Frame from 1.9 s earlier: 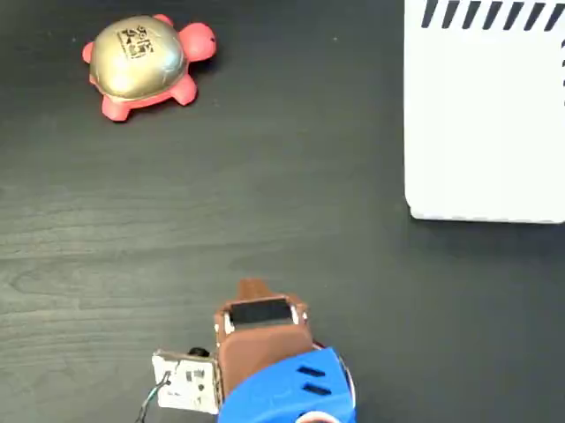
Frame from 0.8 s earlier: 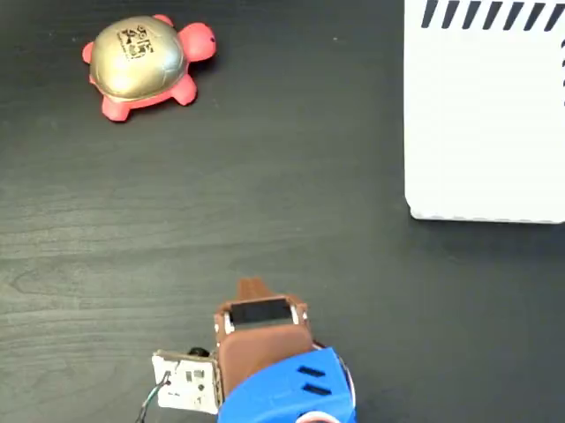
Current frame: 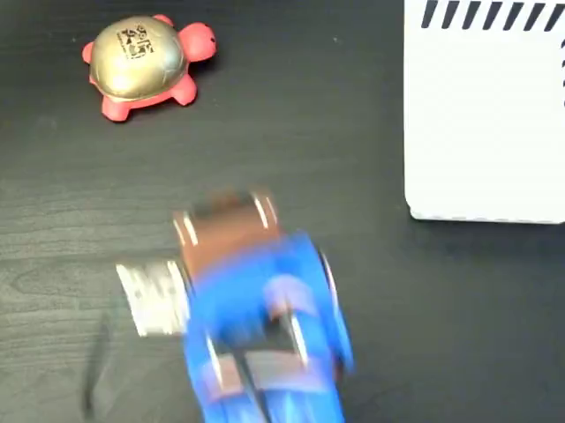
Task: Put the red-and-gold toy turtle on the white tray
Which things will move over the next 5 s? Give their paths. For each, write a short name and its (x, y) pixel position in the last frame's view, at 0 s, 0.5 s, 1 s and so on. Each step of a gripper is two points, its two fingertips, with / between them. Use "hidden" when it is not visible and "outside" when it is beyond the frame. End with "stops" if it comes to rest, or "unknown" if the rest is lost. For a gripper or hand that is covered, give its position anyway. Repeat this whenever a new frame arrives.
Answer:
robot gripper: (224, 197)/(228, 210) (176, 97)/(181, 116) (138, 51)/(148, 88) (123, 45)/(142, 103) (126, 37)/(148, 108) (135, 32)/(158, 115) (137, 29)/(160, 117) (139, 29)/(160, 115) (142, 28)/(160, 113) (144, 29)/(161, 109) (146, 31)/(162, 103)

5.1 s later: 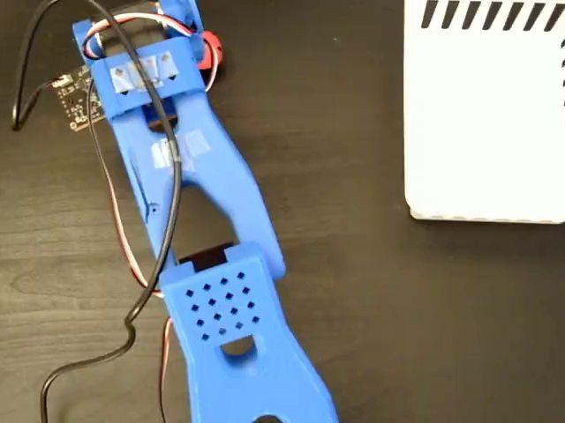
red-and-gold toy turtle: (154, 64) (149, 36) (257, 26) (392, 20) (524, 68) (512, 72) (510, 73) (504, 70) (493, 77) (481, 85) (481, 85)
robot gripper: (147, 31)/(162, 101) (142, 7)/(158, 71) (254, 2)/(259, 61) (395, 0)/(387, 56) (537, 32)/(508, 101) (525, 36)/(497, 106) (524, 36)/(495, 106) (522, 27)/(490, 105) (530, 16)/(487, 107) (529, 9)/(484, 94) (473, 43)/(439, 107)

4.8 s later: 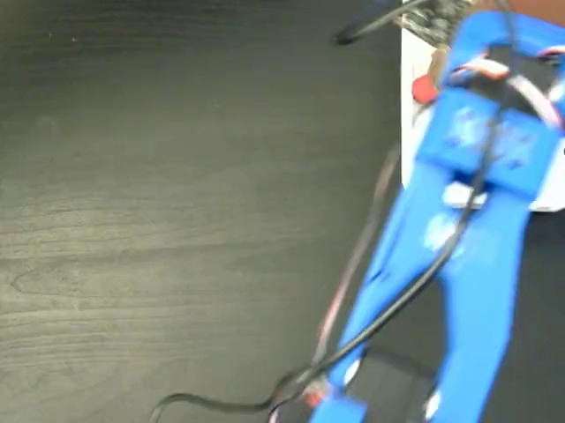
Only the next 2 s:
robot gripper: (523, 2)/(480, 78) (399, 105)/(378, 151) (276, 209)/(275, 225) (254, 245)/(256, 255) (248, 270)/(250, 279)

